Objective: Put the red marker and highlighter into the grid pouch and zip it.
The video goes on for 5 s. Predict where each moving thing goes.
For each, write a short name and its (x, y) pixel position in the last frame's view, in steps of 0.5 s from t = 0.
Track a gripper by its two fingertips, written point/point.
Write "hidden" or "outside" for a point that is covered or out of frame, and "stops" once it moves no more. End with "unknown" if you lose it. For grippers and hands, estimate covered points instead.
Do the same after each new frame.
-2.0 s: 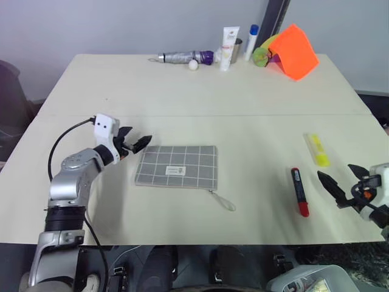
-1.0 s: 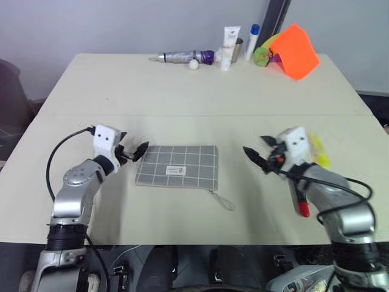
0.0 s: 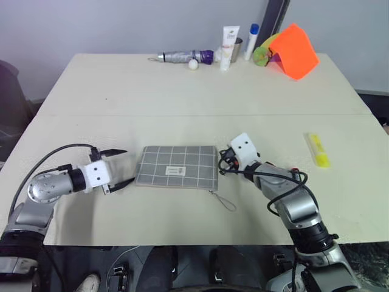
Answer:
gray grid zipper pouch: (177, 167) (172, 172) (166, 178) (173, 153) (182, 134) (194, 131) (201, 130) (218, 126) (220, 125) (227, 127) (231, 128)
left gripper: (128, 151)/(135, 178) (140, 158)/(142, 182) (152, 165)/(152, 186) (157, 157)/(159, 165) (169, 144)/(173, 146) (181, 142)/(184, 144) (184, 140)/(187, 141) (202, 136)/(205, 138) (204, 135)/(207, 137) (210, 136)/(213, 138) (213, 136)/(216, 139)
right gripper: (219, 154)/(221, 151) (208, 155)/(211, 152) (198, 156)/(201, 153) (226, 140)/(229, 136) (233, 130)/(251, 120) (219, 127)/(234, 119) (214, 130)/(218, 128) (194, 155)/(198, 151) (207, 155)/(221, 130) (262, 180)/(279, 162) (300, 193)/(308, 189)

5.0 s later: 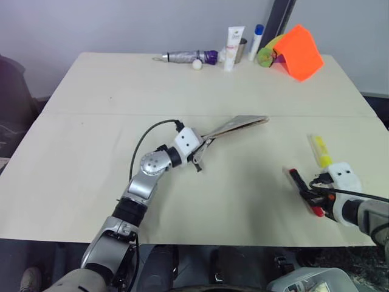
gray grid zipper pouch: (231, 128) (230, 128) (231, 129) (232, 131) (233, 132) (232, 137) (236, 152) (237, 153) (236, 146) (236, 140) (235, 136)
black marker with red cap: (306, 192) (288, 147) (275, 145) (278, 143) (282, 142) (272, 148) (260, 160) hidden hidden (244, 136) (243, 136)
left gripper: (213, 136)/(216, 139) (211, 137)/(214, 140) (212, 138)/(215, 141) (213, 140)/(216, 143) (214, 141)/(216, 144) (215, 146)/(216, 150) (221, 160)/(221, 163) (222, 159)/(222, 162) (220, 153)/(221, 156) (218, 147)/(220, 150) (217, 145)/(219, 147)
right gripper: (300, 193)/(308, 189) (282, 149)/(288, 144) (271, 146)/(276, 141) (274, 146)/(279, 139) (277, 144)/(282, 138) (267, 151)/(271, 146) (250, 163)/(250, 158) (242, 161)/(243, 156) (264, 153)/(267, 148) (287, 144)/(291, 141) (307, 154)/(320, 144)

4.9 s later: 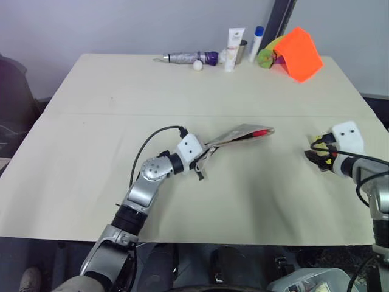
gray grid zipper pouch: (235, 136) (234, 136) (234, 135) (232, 132) (233, 134) (234, 136) (236, 136) (237, 137) (239, 139) (241, 144) (245, 145)
black marker with red cap: (243, 136) (242, 137) (241, 136) (240, 132) (240, 135) (241, 137) (243, 138) (244, 139) (246, 141) (249, 145) (252, 144)
yellow highlighter: (324, 153) (324, 151) (311, 146) (273, 144) (270, 150) (267, 151) (271, 151) (274, 150) (268, 152) (257, 154) (247, 146)
left gripper: (217, 145)/(219, 147) (216, 145)/(219, 147) (215, 144)/(218, 146) (214, 141)/(217, 144) (216, 143)/(217, 146) (217, 145)/(219, 148) (217, 145)/(219, 148) (218, 145)/(219, 148) (219, 147)/(221, 150) (222, 152)/(223, 155) (222, 150)/(224, 154)
right gripper: (305, 152)/(316, 140) (315, 159)/(331, 154) (307, 155)/(320, 152) (277, 157)/(286, 148) (273, 160)/(282, 151) (271, 162)/(279, 152) (274, 162)/(283, 152) (278, 161)/(287, 151) (272, 162)/(282, 148) (262, 163)/(276, 141) (261, 155)/(275, 127)

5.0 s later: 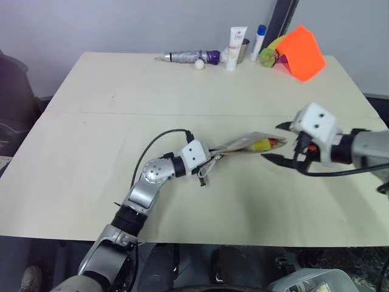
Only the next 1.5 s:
gray grid zipper pouch: (245, 145) (236, 118) (236, 122) (235, 126)
yellow highlighter: (247, 146) (243, 114) hidden hidden
left gripper: (222, 150)/(224, 154) (219, 127)/(223, 128) (218, 130)/(222, 131) (217, 133)/(221, 134)
right gripper: (261, 155)/(275, 127) (228, 159)/(244, 138) (251, 137)/(261, 124) (273, 115)/(279, 110)

